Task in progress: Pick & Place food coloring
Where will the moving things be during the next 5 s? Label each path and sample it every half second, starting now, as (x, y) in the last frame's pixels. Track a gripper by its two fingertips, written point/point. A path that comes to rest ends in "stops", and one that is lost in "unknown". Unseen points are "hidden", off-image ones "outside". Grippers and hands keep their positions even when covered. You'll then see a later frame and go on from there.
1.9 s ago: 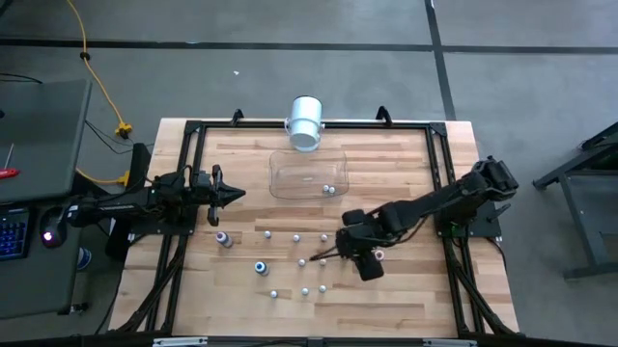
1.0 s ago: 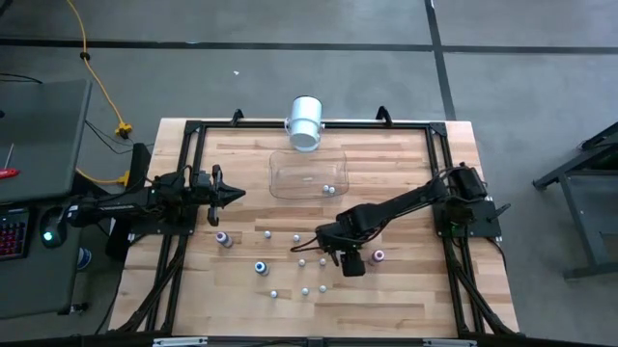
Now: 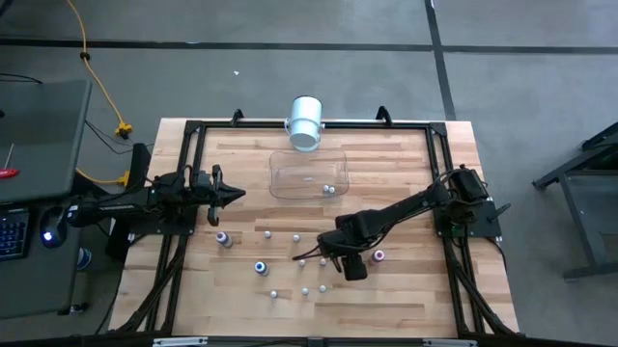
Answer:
robot's right gripper: (346, 260)/(344, 249) (345, 260)/(343, 249) (346, 261)/(344, 251) (346, 259)/(345, 252) (346, 258)/(345, 255) (346, 258)/(346, 256) (344, 253)/(344, 251) (332, 217)/(332, 215) (326, 182)/(328, 180) (317, 183)/(319, 181) (320, 187)/(322, 185)

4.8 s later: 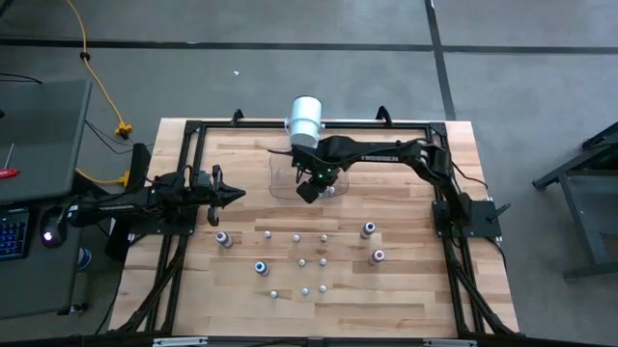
robot's right gripper: (320, 187)/(321, 186) (324, 187)/(326, 186) (323, 193)/(325, 191) (323, 192)/(326, 190) (322, 192)/(326, 190) (322, 192)/(326, 189) (317, 186)/(322, 182) (323, 192)/(326, 186) (327, 234)/(327, 226) (337, 277)/(335, 269) (338, 304)/(336, 296)

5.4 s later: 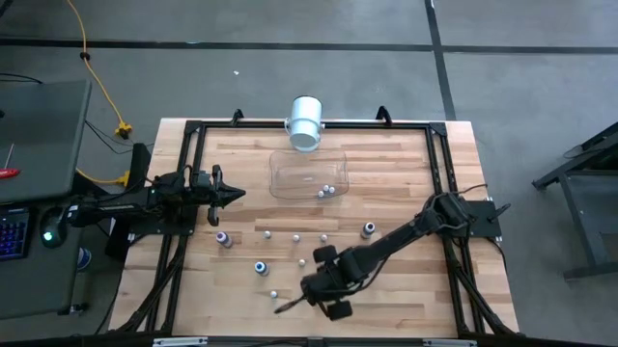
robot's right gripper: (325, 292)/(323, 284) (324, 290)/(323, 283) (324, 293)/(323, 286) (323, 293)/(323, 286) (323, 291)/(323, 287) (319, 288)/(318, 285) (317, 254)/(317, 251) (315, 226)/(316, 223) (317, 188)/(318, 185) (326, 186)/(328, 184) (328, 188)/(330, 186)

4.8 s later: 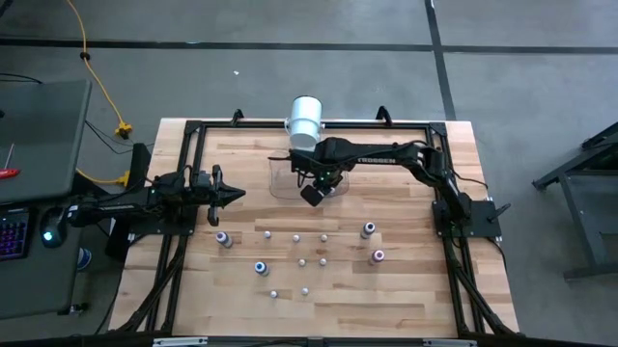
robot's right gripper: (327, 188)/(329, 186) (326, 191)/(328, 189) (327, 191)/(329, 189) (326, 192)/(329, 189) (326, 192)/(329, 189) (326, 192)/(329, 188) (325, 184)/(328, 180) (323, 204)/(326, 200) (335, 241)/(335, 235) (340, 248)/(340, 242) (327, 246)/(328, 240)

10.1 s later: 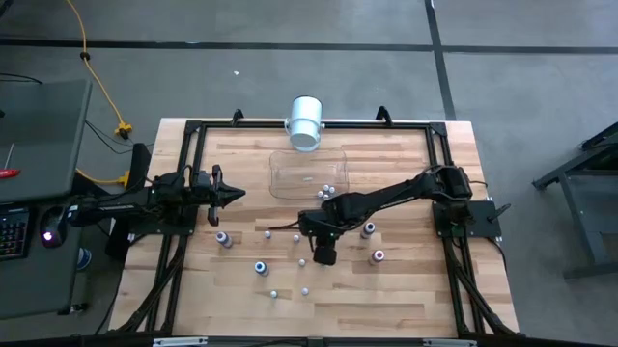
robot's right gripper: (320, 243)/(321, 238) (320, 244)/(321, 232) (320, 246)/(321, 234) (320, 244)/(321, 235) (320, 242)/(321, 237) (320, 241)/(320, 238) (317, 235)/(317, 232) (312, 218)/(313, 215) (323, 185)/(323, 183) (329, 170)/(330, 169) (334, 176)/(336, 174)

